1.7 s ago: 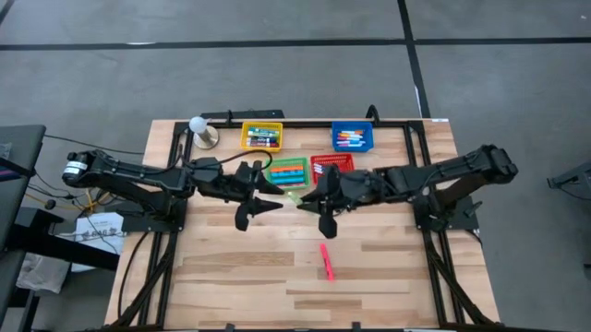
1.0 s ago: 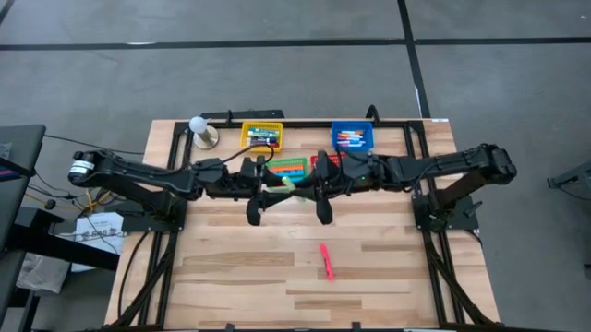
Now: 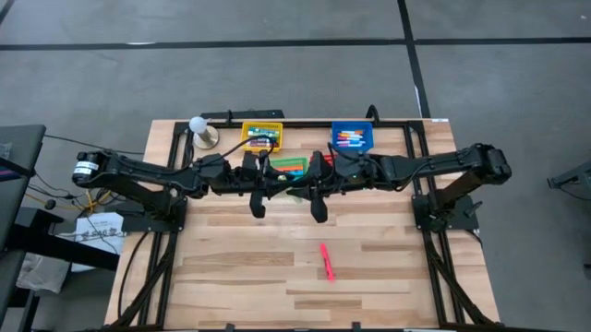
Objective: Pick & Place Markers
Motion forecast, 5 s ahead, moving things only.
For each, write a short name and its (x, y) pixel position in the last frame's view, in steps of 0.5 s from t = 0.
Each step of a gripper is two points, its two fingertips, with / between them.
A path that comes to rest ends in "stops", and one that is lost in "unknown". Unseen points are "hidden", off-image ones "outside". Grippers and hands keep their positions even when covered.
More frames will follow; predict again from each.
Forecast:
yellow highlighter: (291, 188) (291, 187) (290, 181) (285, 170) (277, 160) hidden hidden (287, 176) stops
robot's left gripper: (295, 176)/(295, 180) (296, 177)/(295, 180) (295, 166)/(296, 170) (290, 161)/(291, 164) (284, 148)/(285, 151) (297, 159)/(298, 162) (299, 164)/(299, 167) (297, 170)/(298, 173) (298, 169)/(299, 174) (299, 167)/(300, 174) (300, 152)/(302, 160)
robot's right gripper: (288, 195)/(288, 191) (290, 198)/(290, 191) (306, 210)/(305, 195) (336, 208)/(334, 193) (350, 188)/(350, 173) (362, 172)/(363, 159) (363, 172)/(364, 160) (363, 173)/(364, 161) (363, 173)/(364, 161) (364, 173)/(364, 161) (363, 178)/(363, 166)

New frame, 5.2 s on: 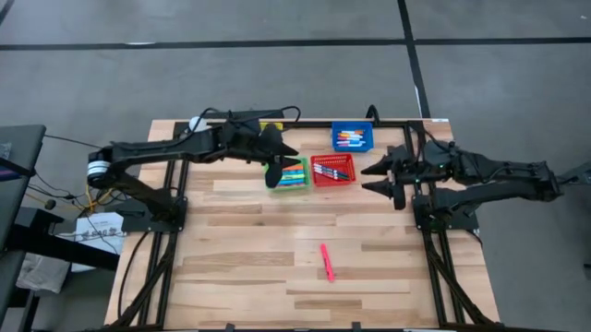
robot's left gripper: (299, 155)/(300, 162) (300, 163)/(301, 170) (291, 168)/(291, 175) (264, 175)/(264, 182) (257, 180)/(256, 187) stops
robot's right gripper: (362, 184)/(361, 172) (353, 214)/(349, 200) (334, 229)/(332, 216) (329, 254)/(331, 242) (322, 269)/(328, 260) (318, 267)/(325, 259) (322, 263)/(330, 256) (326, 254)/(336, 247) (322, 261)/(333, 255) stops

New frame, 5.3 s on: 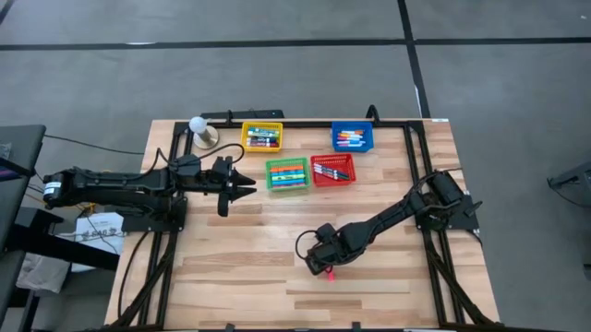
pink highlighter: (327, 262) (332, 261) (309, 237) (281, 192) (278, 185) (275, 178) (274, 178) stops
robot's left gripper: (257, 184)/(257, 190) (257, 183)/(257, 190) (257, 183)/(257, 189) (257, 175)/(256, 183) (256, 161)/(255, 169) (271, 157)/(271, 166) (275, 157)/(275, 164) stops
robot's right gripper: (322, 259)/(332, 252) (327, 254)/(329, 253) (308, 233)/(310, 232) (279, 188)/(280, 187) (269, 172)/(270, 171) (269, 170)/(270, 168) (269, 173)/(270, 172) (269, 174)/(270, 173) (269, 179)/(271, 172) (279, 182)/(282, 174) (300, 170)/(305, 160)

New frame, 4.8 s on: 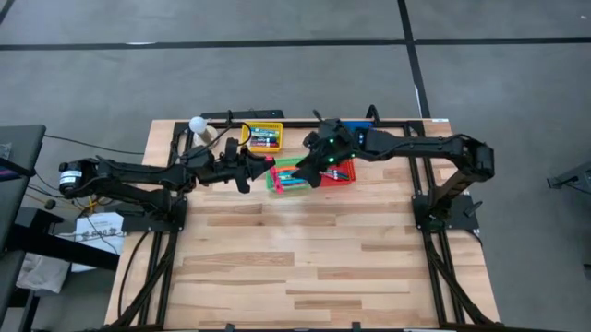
pink highlighter: (274, 174) (274, 172) (283, 172) (282, 172) (283, 174) (285, 178) (287, 181) stops
robot's left gripper: (275, 160)/(275, 162) (278, 161)/(279, 164) (296, 167)/(297, 171) (294, 168)/(294, 172) (293, 169)/(294, 174) (293, 168)/(293, 174) (291, 164)/(293, 173) (279, 146)/(282, 156) (240, 147)/(243, 156) (223, 166)/(223, 176) (229, 175)/(228, 184)
robot's right gripper: (289, 178)/(294, 169) (318, 157)/(325, 148) (324, 160)/(331, 150) (325, 160)/(332, 151) (325, 161)/(332, 151) (325, 161)/(332, 151) (325, 161)/(332, 151) (326, 160)/(332, 150) (348, 150)/(355, 138) (371, 167)/(376, 156) (382, 170)/(386, 160)

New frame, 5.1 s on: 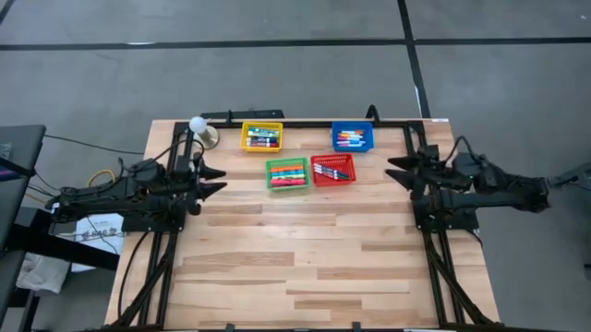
robot's left gripper: (228, 174)/(228, 184) (230, 180)/(229, 190) (227, 182)/(226, 191) (230, 185)/(229, 194) stops
robot's right gripper: (384, 170)/(386, 161) (387, 176)/(388, 166) (378, 183)/(380, 172) (373, 187)/(375, 176) stops

